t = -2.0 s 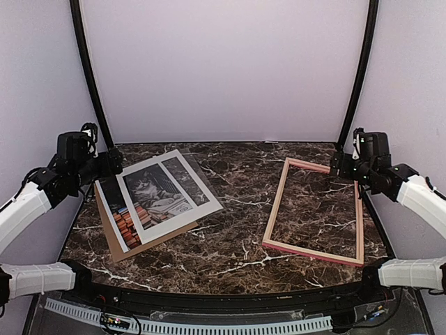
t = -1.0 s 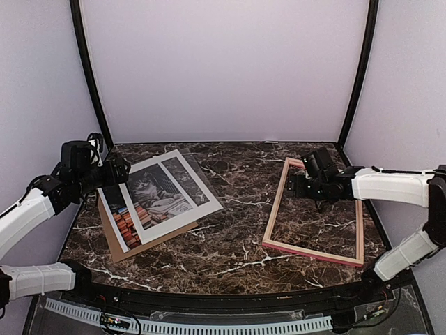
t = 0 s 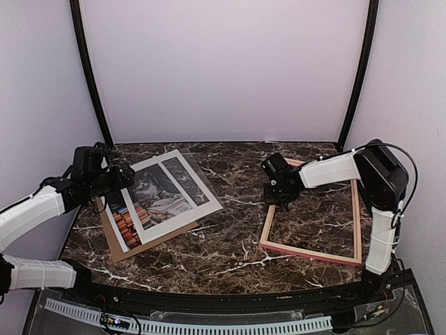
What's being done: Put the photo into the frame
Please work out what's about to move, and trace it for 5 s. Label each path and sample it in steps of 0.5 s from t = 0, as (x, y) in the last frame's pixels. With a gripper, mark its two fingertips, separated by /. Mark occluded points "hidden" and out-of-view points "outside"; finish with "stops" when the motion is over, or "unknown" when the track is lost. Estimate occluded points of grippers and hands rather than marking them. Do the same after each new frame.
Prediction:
wooden picture frame: (315, 209) (297, 209) stops
white mat board: (164, 193) (164, 193) (164, 193) (164, 193) (167, 194) (171, 194) (175, 195) stops
robot's left gripper: (110, 181)/(133, 172) (115, 187)/(139, 179) (109, 193)/(132, 184) (117, 205)/(137, 195) (129, 206)/(146, 196) (134, 206)/(150, 195) (141, 206)/(155, 194) (145, 203)/(156, 190) (141, 208)/(155, 197) (148, 217)/(162, 206) (148, 219)/(162, 209)
robot's right gripper: (268, 198)/(278, 197) (250, 210)/(259, 208) (237, 208)/(257, 201) (202, 192)/(223, 186) (205, 196)/(224, 195) (205, 197)/(223, 198) (214, 207)/(229, 210) (216, 211)/(231, 214) (221, 214)/(237, 218) (221, 217)/(236, 223) (219, 216)/(231, 225)

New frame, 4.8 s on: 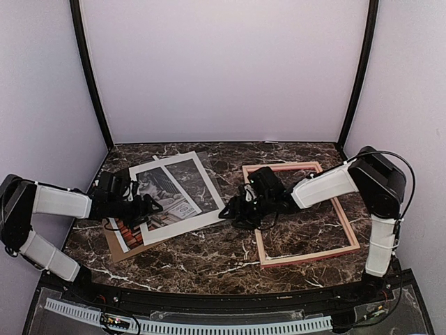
white mat board: (175, 195) (175, 195) (175, 195) (175, 195) (175, 196) (174, 196) (174, 196) (175, 196) (179, 197) (185, 194) (182, 199)
robot's left gripper: (148, 219)/(162, 209) (148, 218)/(162, 209) (142, 208)/(158, 200) (143, 201)/(161, 195) (148, 206)/(165, 201) (150, 217)/(168, 213) (137, 187)/(155, 181) (138, 190)/(155, 185) (143, 191)/(158, 184) (152, 194)/(164, 185) (154, 197)/(165, 186)
robot's right gripper: (220, 217)/(233, 225) (218, 215)/(230, 223) (216, 192)/(232, 196) (212, 194)/(227, 198) (214, 200)/(226, 208) (220, 213)/(233, 220) (216, 193)/(232, 198) (215, 196)/(229, 200) (213, 197)/(226, 202) (215, 199)/(227, 204) (216, 201)/(228, 205)

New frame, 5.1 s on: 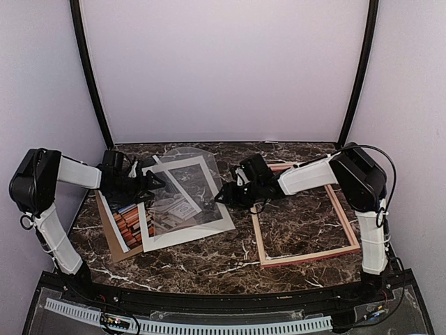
robot's left gripper: (154, 195)/(165, 185) (154, 190)/(164, 177) (155, 185)/(163, 171) (153, 173)/(161, 159) (149, 167)/(160, 153) (145, 173)/(158, 159) (146, 178)/(159, 163) (147, 181)/(159, 164) (149, 180)/(159, 162) (149, 175)/(156, 156) (151, 172)/(158, 153)
robot's right gripper: (216, 201)/(228, 205) (215, 202)/(228, 205) (214, 203)/(226, 205) (213, 203)/(225, 205) (210, 204)/(222, 206) (211, 206)/(223, 207) (213, 209)/(226, 210) (215, 212)/(228, 211) stops

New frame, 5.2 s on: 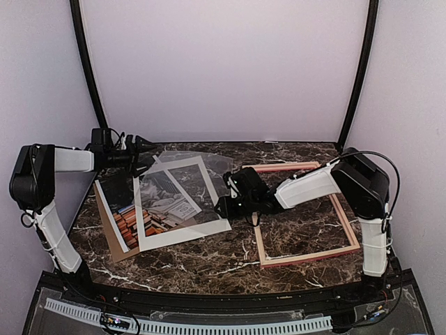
wooden picture frame: (295, 209) (295, 209) (295, 209) (295, 209) (295, 209) (295, 209) (295, 209) (288, 211) (276, 213) (265, 215) (263, 215)
clear plastic sheet: (184, 191) (184, 190) (183, 189) (181, 187) (175, 184) (171, 179) (169, 169) (168, 157) (169, 146) (179, 146) (219, 161)
white mat board: (176, 201) (176, 201) (176, 201) (176, 201) (176, 201) (176, 201) (176, 201) (176, 201) (173, 200) (167, 198) (167, 198)
robot's left gripper: (152, 167)/(157, 147) (152, 165)/(158, 145) (156, 174)/(162, 162) (160, 169)/(160, 168) (153, 159)/(153, 159) (150, 143)/(150, 142) (149, 135)/(149, 135) (147, 119)/(147, 118) (149, 113)/(149, 113) (153, 109)/(153, 108) (204, 131)/(204, 130)
robot's right gripper: (217, 212)/(230, 211) (218, 212)/(230, 211) (217, 213)/(229, 211) (218, 212)/(230, 210) (239, 206)/(256, 205) (307, 177)/(329, 182) (331, 192)/(348, 197) (330, 203)/(339, 207) (316, 210)/(324, 212) (304, 212)/(314, 215) (313, 194)/(328, 200)

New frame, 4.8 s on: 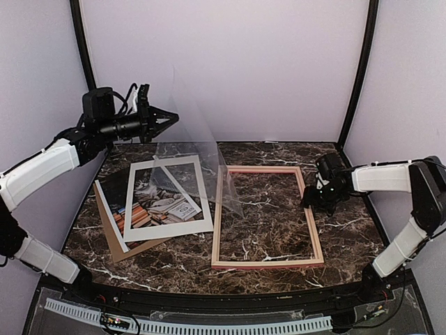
clear plastic sheet: (194, 155) (261, 170) (275, 202) (272, 210) (267, 209) (265, 210) stops
robot's left gripper: (178, 118)/(178, 118) (251, 129)/(251, 129) (257, 179)/(257, 179) (243, 202)/(243, 201) (237, 198)/(237, 197) (234, 202)/(234, 201) stops
robot's right gripper: (302, 204)/(318, 208) (326, 185)/(341, 192) (333, 182)/(347, 190) (331, 187)/(344, 195) (327, 192)/(341, 200) (321, 194)/(336, 201) (318, 194)/(335, 201) (317, 194)/(337, 201) stops

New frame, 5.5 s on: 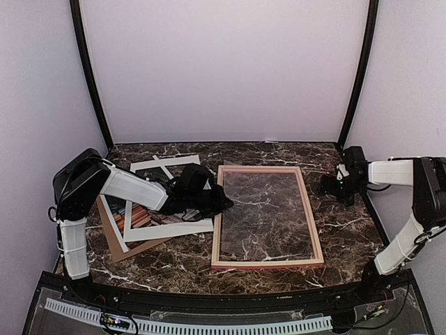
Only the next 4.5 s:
robot's left gripper: (232, 204)/(232, 204) (232, 205)/(232, 205) (230, 206)/(231, 206) (232, 206)/(232, 205) (234, 209)/(235, 209) (234, 211)/(236, 210) (233, 212)/(237, 210) (230, 216)/(238, 210) (228, 214)/(238, 209) (222, 208)/(232, 203)
robot's right gripper: (316, 192)/(337, 200) (316, 192)/(337, 200) (315, 193)/(337, 201) (314, 193)/(335, 201) (304, 189)/(324, 195) (276, 190)/(295, 194) (260, 203)/(278, 207) stops

